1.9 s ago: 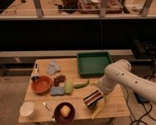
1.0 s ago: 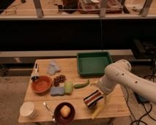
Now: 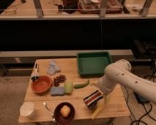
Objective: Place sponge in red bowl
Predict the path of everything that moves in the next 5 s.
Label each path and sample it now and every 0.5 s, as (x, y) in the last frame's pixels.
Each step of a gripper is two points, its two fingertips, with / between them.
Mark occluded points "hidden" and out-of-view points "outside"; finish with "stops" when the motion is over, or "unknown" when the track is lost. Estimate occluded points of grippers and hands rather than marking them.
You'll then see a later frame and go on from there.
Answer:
robot's right gripper: (104, 102)/(91, 86) (103, 100)/(90, 83) (101, 89)/(85, 73) (84, 81)/(69, 68) (75, 80)/(61, 68) (75, 80)/(61, 68) (72, 82)/(62, 67) (71, 82)/(61, 67) (62, 84)/(59, 67) (60, 88)/(57, 71) (60, 92)/(57, 76)

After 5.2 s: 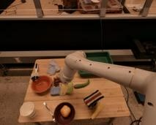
robot's right gripper: (61, 94)/(57, 78) (61, 96)/(57, 80) (61, 96)/(56, 80) (60, 96)/(56, 80) (62, 97)/(58, 82) (63, 95)/(60, 81) (62, 97)/(58, 83) (63, 99)/(60, 85) (63, 99)/(60, 85) (62, 99)/(59, 85) (62, 97)/(59, 87)

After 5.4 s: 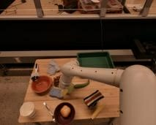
robot's right gripper: (61, 97)/(59, 87) (62, 97)/(60, 87) (62, 99)/(59, 85) (60, 100)/(57, 84) (58, 100)/(56, 84) (59, 101)/(57, 86) (60, 102)/(58, 87) (60, 101)/(59, 90) (60, 96)/(60, 94) (61, 95)/(61, 93) (62, 93)/(61, 91)

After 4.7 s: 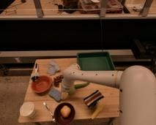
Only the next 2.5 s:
blue sponge: (55, 95) (55, 91) (53, 86) (49, 84) (46, 83) (43, 81)
light green chayote: (70, 89) (69, 89) (67, 89) (65, 90) (64, 91) (63, 91)
robot's right gripper: (62, 95)/(61, 93) (62, 92)/(62, 90) (60, 87)/(60, 85) (56, 84)/(56, 82) (51, 83)/(51, 80) (51, 86)/(49, 76)

